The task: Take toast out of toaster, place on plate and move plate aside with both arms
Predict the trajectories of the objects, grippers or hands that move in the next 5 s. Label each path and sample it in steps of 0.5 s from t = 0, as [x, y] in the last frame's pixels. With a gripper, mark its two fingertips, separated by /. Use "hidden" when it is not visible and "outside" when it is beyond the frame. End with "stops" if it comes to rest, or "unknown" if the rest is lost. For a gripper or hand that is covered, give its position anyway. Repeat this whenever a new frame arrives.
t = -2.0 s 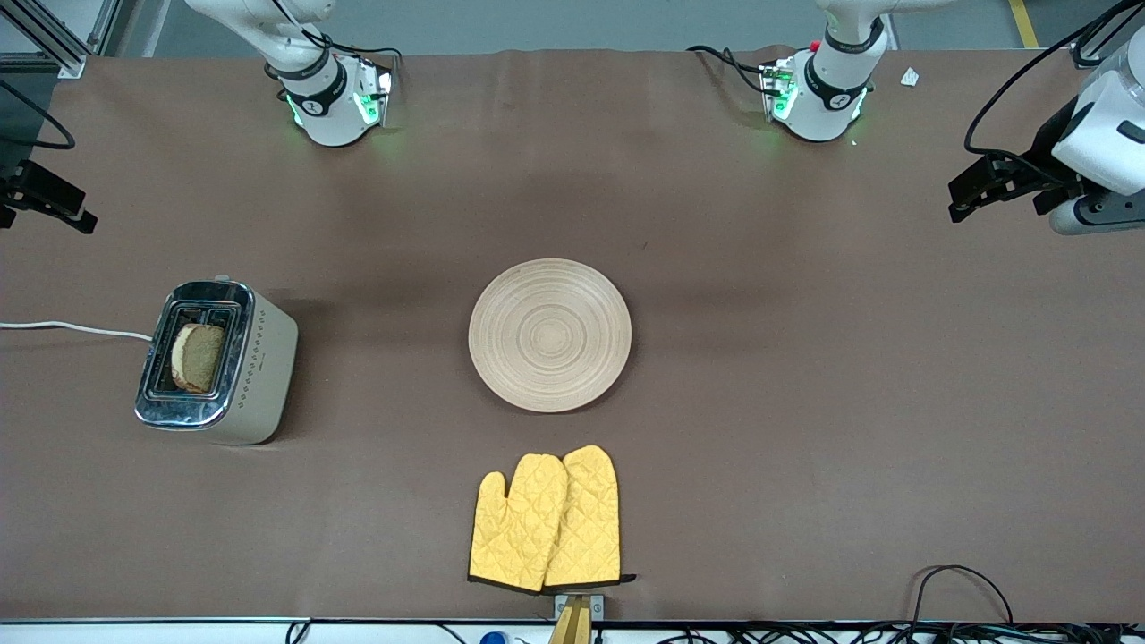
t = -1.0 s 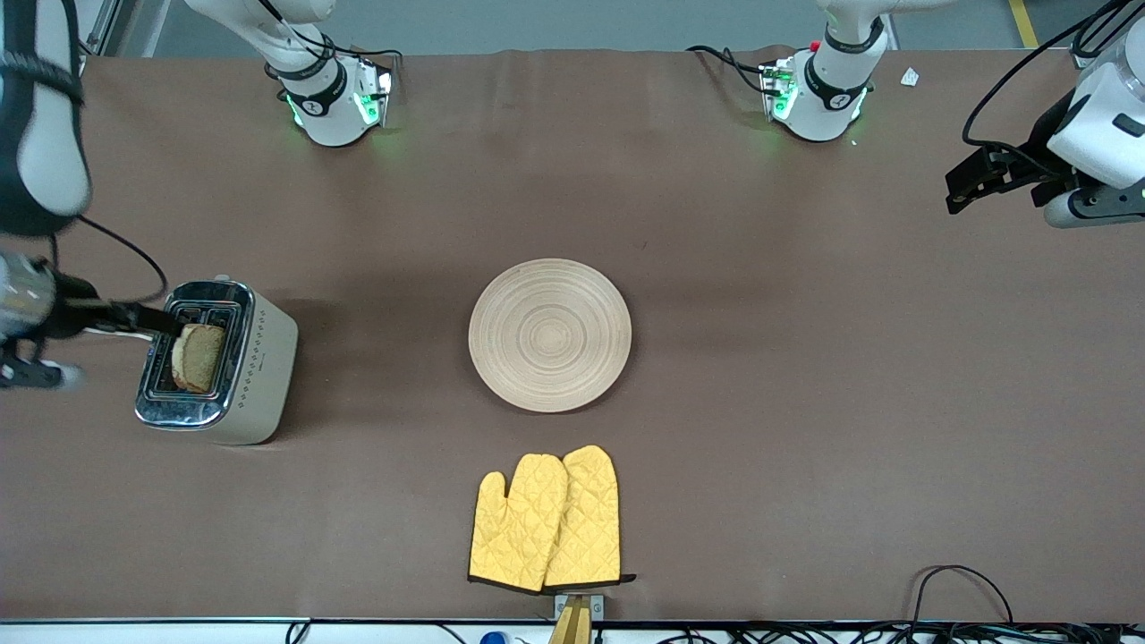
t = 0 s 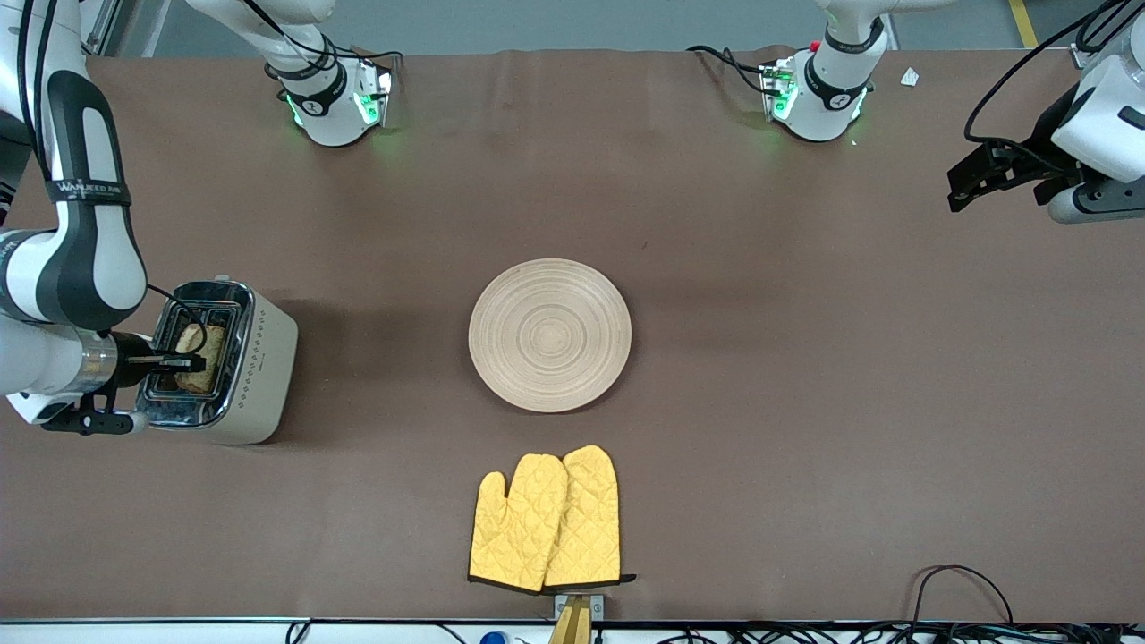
slice of toast: [200, 358] [187, 358] [263, 351] [397, 346] [506, 338] [541, 338] [536, 341] [528, 345] stops
robot's left gripper: [954, 205]/[1032, 199] [954, 205]/[1033, 199] [956, 216]/[1033, 209] [957, 220]/[1034, 213] [956, 221]/[1034, 214] [959, 223]/[1035, 216] [962, 225]/[1038, 218] [961, 226]/[1038, 219] [887, 256]/[950, 256] [838, 316]/[880, 328] [786, 350]/[809, 369]
robot's right gripper: [188, 364]/[204, 365] [159, 365]/[166, 365] [236, 352]/[240, 351] [379, 349]/[382, 348] [497, 343]/[500, 343] [537, 342]/[543, 343] [487, 357]/[521, 361] [373, 366]/[420, 365] [193, 359]/[249, 353] [76, 306]/[145, 304] [23, 247]/[101, 247]

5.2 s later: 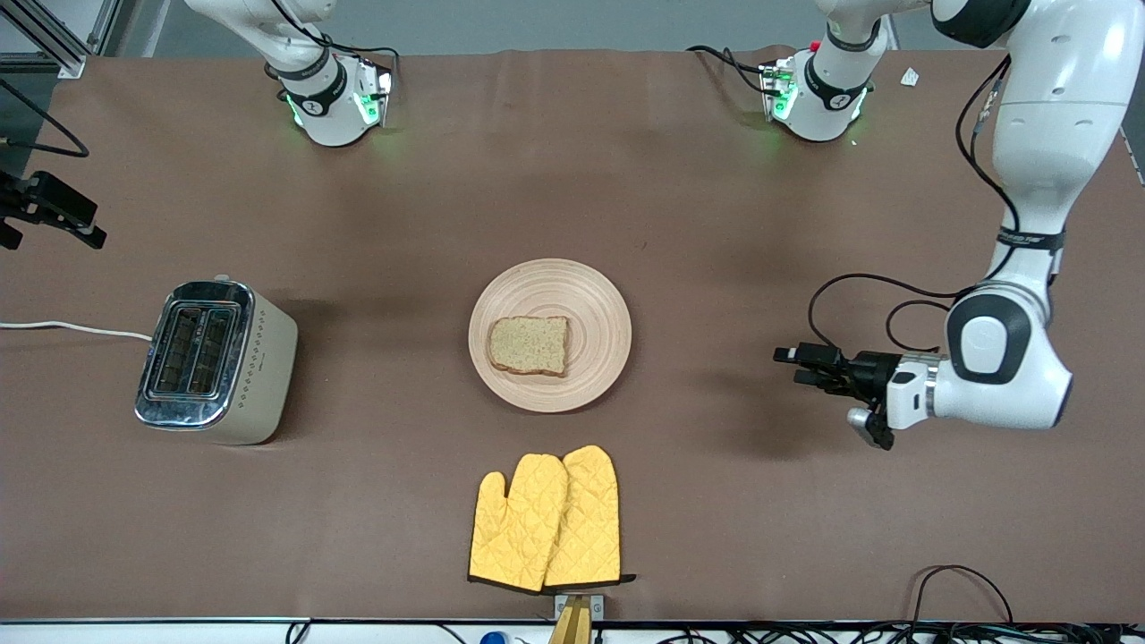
slice of toast: [528, 345] [528, 345] [528, 345] [528, 345] [531, 338] [543, 336] [600, 367] [701, 383] [776, 378] [803, 374] [811, 378]
round wooden plate: [549, 334] [549, 334] [549, 334] [549, 334] [551, 333] [562, 342] [621, 374] [727, 390] [805, 382] [830, 378] [837, 383]
robot's left gripper: [776, 354]/[795, 374] [696, 346]/[709, 367] [649, 334]/[659, 350] [621, 327]/[628, 339] [613, 333]/[617, 339] [626, 349]/[627, 351] [688, 379]/[690, 381] [810, 392]/[811, 393] [879, 380]/[880, 381] [903, 373]/[904, 374] [916, 379]/[918, 382]

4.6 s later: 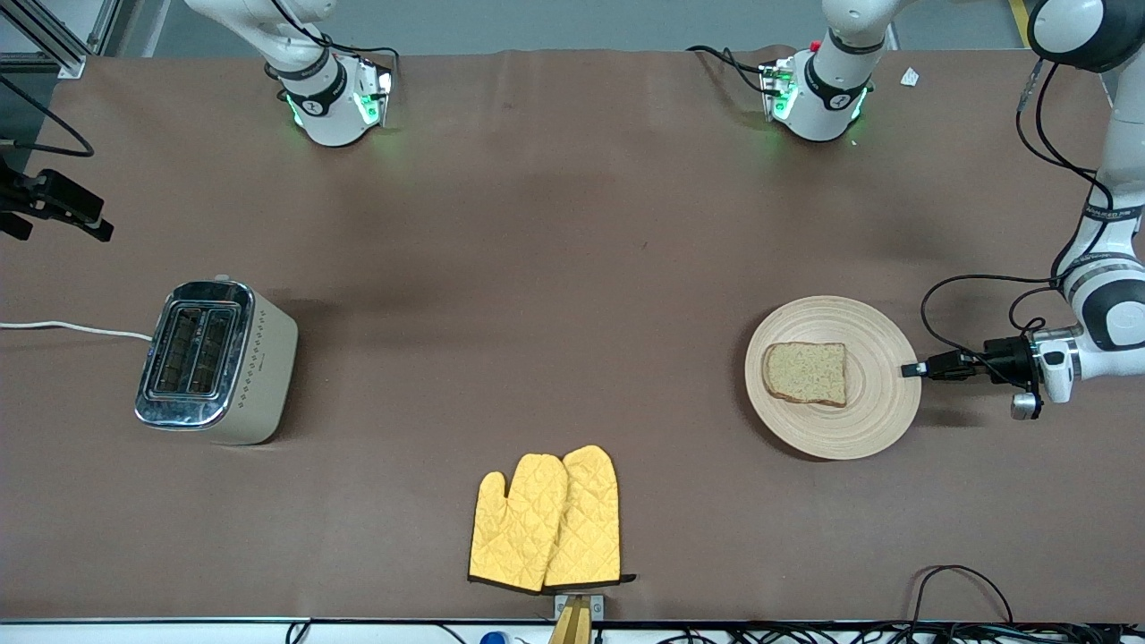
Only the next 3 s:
robot's left gripper: [903, 373]/[904, 374] [919, 378]/[923, 384] [926, 387]/[950, 404] [911, 371]/[958, 382] [871, 309]/[938, 317] [920, 253]/[997, 259] [929, 199]/[1006, 201]

